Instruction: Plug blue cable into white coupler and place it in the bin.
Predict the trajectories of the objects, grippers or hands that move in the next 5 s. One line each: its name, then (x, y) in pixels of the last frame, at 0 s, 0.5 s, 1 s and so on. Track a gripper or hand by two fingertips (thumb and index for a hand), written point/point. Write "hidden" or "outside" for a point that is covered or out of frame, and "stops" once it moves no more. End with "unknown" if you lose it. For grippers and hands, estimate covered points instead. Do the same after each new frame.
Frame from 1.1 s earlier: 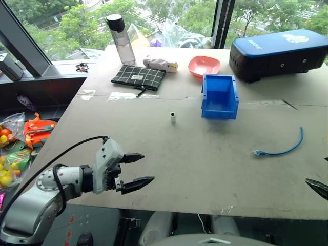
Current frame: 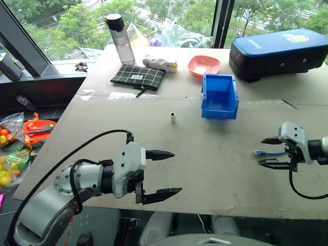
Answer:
blue network cable: (283, 147) (266, 148) (245, 147) (237, 146) (238, 144) (241, 138) (249, 115) (247, 110) (247, 109) (247, 110) (245, 112)
orange and teal backpack: (39, 132) (39, 132) (39, 132) (39, 132) (39, 132) (39, 132) (39, 132) (36, 133) (29, 135) (20, 131) (8, 124)
left gripper: (175, 155)/(182, 189) (171, 146)/(182, 175) (174, 141)/(185, 165) (191, 138)/(198, 159) (205, 142)/(209, 155) (213, 143)/(214, 146) (217, 127)/(216, 130) (216, 124)/(216, 126) (218, 123)/(218, 126) (203, 120)/(206, 126) (161, 114)/(173, 129)
right gripper: (261, 142)/(258, 162) (242, 149)/(241, 157) (221, 145)/(220, 157) (238, 155)/(232, 171) (247, 162)/(237, 175) (237, 153)/(226, 161) (221, 122)/(215, 125) (217, 119)/(214, 121) (218, 117)/(216, 119) (219, 117)/(217, 119) (217, 121)/(215, 123)
human hand: outside outside outside outside outside outside (39, 119)/(36, 124) (47, 126)/(48, 130) (26, 129)/(25, 134) (17, 122)/(16, 128) outside

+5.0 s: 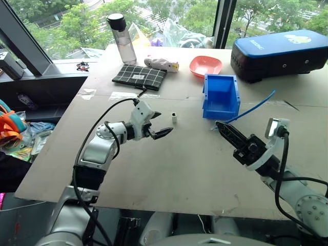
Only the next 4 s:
blue network cable: (245, 112) (245, 108) (243, 105) (218, 112) (214, 113) (212, 112) (210, 111) (198, 113) (232, 60)
white coupler: (173, 117) (180, 124) (196, 139) (201, 149) (201, 150) (201, 150) (201, 150) (201, 151) (203, 105)
orange and teal backpack: (8, 124) (2, 106) hidden hidden hidden hidden hidden hidden hidden
left gripper: (161, 114)/(173, 129) (179, 118)/(186, 130) (203, 138)/(204, 145) (207, 147)/(208, 156) (207, 148)/(208, 156) (206, 148)/(207, 156) (206, 148)/(207, 156) (205, 148)/(206, 156) (179, 122)/(189, 142)
right gripper: (217, 121)/(215, 123) (216, 122)/(214, 124) (213, 127)/(210, 130) (202, 136)/(198, 140) (198, 140)/(193, 144) (198, 139)/(194, 144) (199, 139)/(195, 144) (197, 141)/(195, 147) (208, 92)/(204, 96)

